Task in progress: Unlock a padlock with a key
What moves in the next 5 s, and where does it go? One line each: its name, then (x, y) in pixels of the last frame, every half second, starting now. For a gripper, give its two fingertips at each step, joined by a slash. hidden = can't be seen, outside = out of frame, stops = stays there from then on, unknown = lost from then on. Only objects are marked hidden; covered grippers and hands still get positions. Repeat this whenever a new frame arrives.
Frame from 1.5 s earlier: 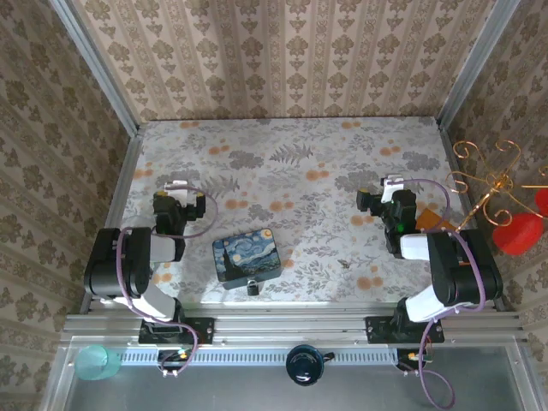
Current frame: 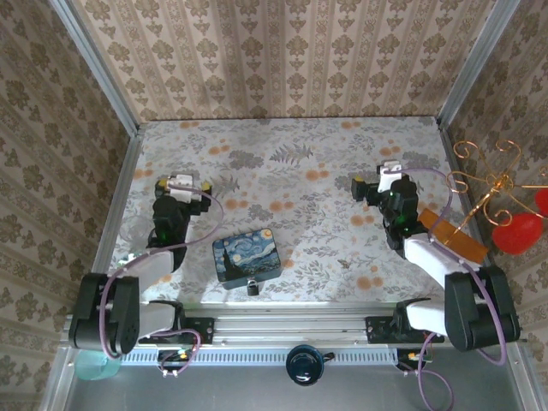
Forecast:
gold wire rack with wooden base: (479, 205) (484, 213) (489, 221) stops
robot's left gripper: (173, 177)/(205, 181) (156, 176)/(187, 169) (194, 203)/(223, 200) (223, 219)/(252, 224) (224, 230)/(253, 235) (220, 233)/(250, 236) (222, 232)/(251, 234) (223, 231)/(252, 233) (224, 230)/(253, 233) (248, 221)/(272, 232) (272, 204)/(287, 225)
robot's right gripper: (360, 175)/(391, 172) (372, 162)/(402, 170) (331, 189)/(362, 189) (322, 208)/(353, 206) (328, 240)/(350, 239) (336, 257)/(353, 257) (338, 261)/(347, 262) (340, 261)/(342, 261) (336, 253)/(337, 253) (316, 223)/(317, 223) (291, 196)/(292, 196)

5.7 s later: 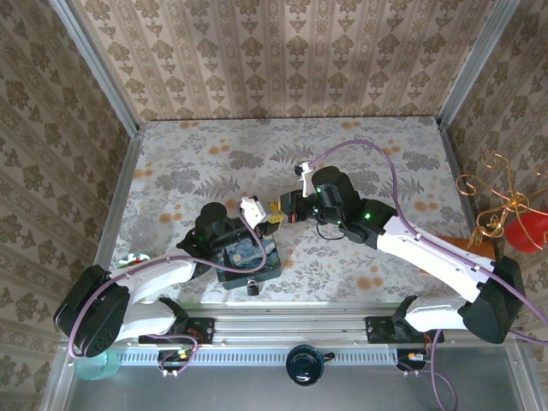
robot's left gripper: (283, 209)/(286, 215) (281, 209)/(281, 210) (274, 203)/(274, 203) (278, 208)/(279, 209) (278, 208)/(279, 209) (278, 208)/(279, 209) (251, 186)/(263, 199) (255, 183)/(262, 189) (260, 181)/(263, 182) stops
robot's right gripper: (279, 197)/(280, 197) (278, 197)/(279, 197) (280, 189)/(290, 190) (276, 199)/(285, 203) (275, 204)/(282, 207) (278, 204)/(280, 205) (279, 198)/(279, 198) (272, 182)/(273, 182) (268, 182)/(269, 182) stops

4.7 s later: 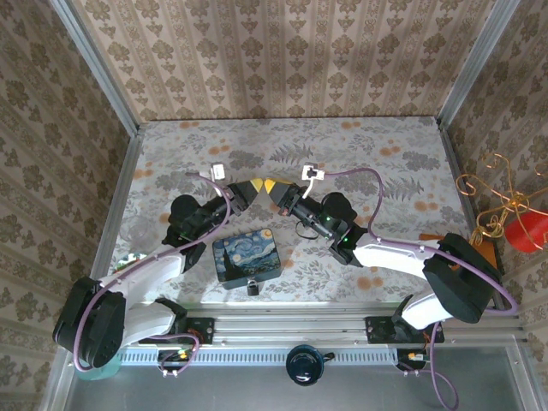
small silver key: (264, 181) (265, 178) (265, 188) (265, 191) (264, 187) (262, 186) (259, 184) (277, 194) (286, 198) stops
robot's left gripper: (262, 181)/(263, 181) (261, 175)/(261, 175) (261, 187)/(261, 187) (265, 186)/(265, 186) (261, 181)/(261, 181) (259, 179)/(259, 179) (254, 178)/(257, 179) (220, 201)/(240, 200) (209, 239)/(241, 246) (216, 265)/(248, 275) (220, 272)/(252, 280)
robot's right gripper: (268, 179)/(268, 179) (267, 185)/(281, 185) (274, 181)/(286, 185) (268, 182)/(274, 185) (266, 182)/(268, 184) (262, 183)/(264, 184) (262, 184)/(262, 184) (279, 191)/(279, 191) (292, 200)/(293, 200) stops

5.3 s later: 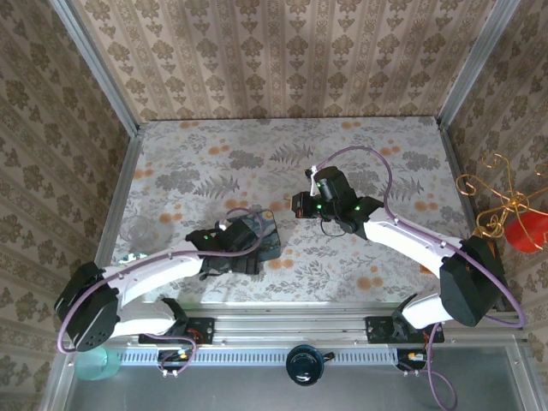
blue Starry Night tin box: (248, 239) (249, 211) (250, 203) (250, 203) (250, 203) (250, 203) (251, 203) (254, 203) stops
small black padlock: (253, 267) (252, 241) hidden hidden hidden hidden hidden hidden hidden hidden (265, 220)
small silver key: (289, 199) (290, 203) (289, 205) (289, 209) (288, 210) (286, 211) (287, 213) (279, 221) (279, 223) (282, 223) (284, 223)
robot's left gripper: (223, 260)/(253, 262) (225, 223)/(253, 221) (235, 227)/(261, 225) (242, 226)/(264, 223) (250, 226)/(264, 224) (254, 226)/(262, 225) (258, 227)/(262, 226) (263, 225)/(266, 224) (267, 220)/(270, 219) (268, 218)/(271, 217) (269, 216)/(271, 214)
robot's right gripper: (292, 200)/(293, 200) (292, 204)/(293, 204) (292, 207)/(292, 207) (291, 212)/(291, 212) (290, 212)/(291, 212) (289, 213)/(290, 213) (289, 214)/(290, 214) (280, 219)/(281, 219) (280, 213)/(280, 214) (277, 208)/(278, 208) (284, 215)/(284, 215)

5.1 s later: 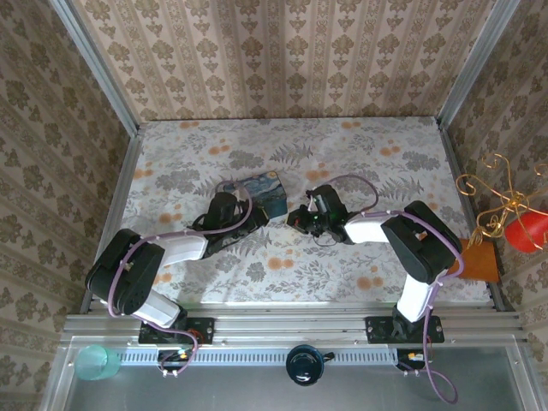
small silver key: (285, 223) (278, 220) (275, 218) (274, 217) (274, 216) (273, 215) (271, 214) (268, 213) (264, 213) (264, 216) (265, 219)
robot's right gripper: (286, 220)/(286, 220) (278, 215)/(278, 216) (279, 217)/(280, 217) (278, 214)/(278, 214) (277, 213)/(277, 214) (277, 213)/(277, 213) (274, 212)/(274, 213) (272, 211)/(272, 212) (266, 211)/(266, 212) (265, 209)/(269, 219) (267, 211)/(275, 212)

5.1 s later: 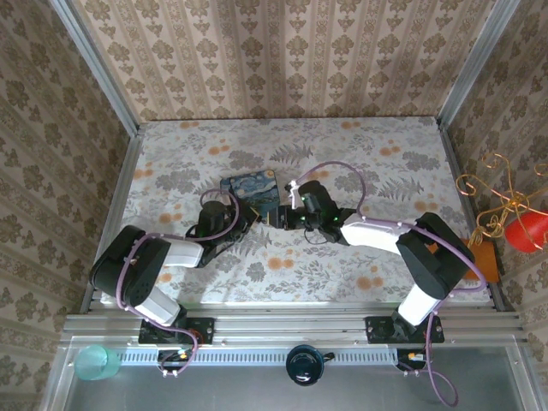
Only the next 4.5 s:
small silver key: (265, 219) (259, 227) (257, 228) (256, 227) (255, 226) (255, 227) (256, 227) (257, 228) stops
robot's right gripper: (267, 215)/(275, 214) (260, 230)/(267, 221) (259, 230)/(265, 220) (260, 226)/(266, 216) (260, 227)/(264, 220) (258, 229)/(262, 222) (259, 227)/(261, 222) (259, 226)/(261, 223) (258, 229)/(259, 228) (259, 232)/(259, 231)

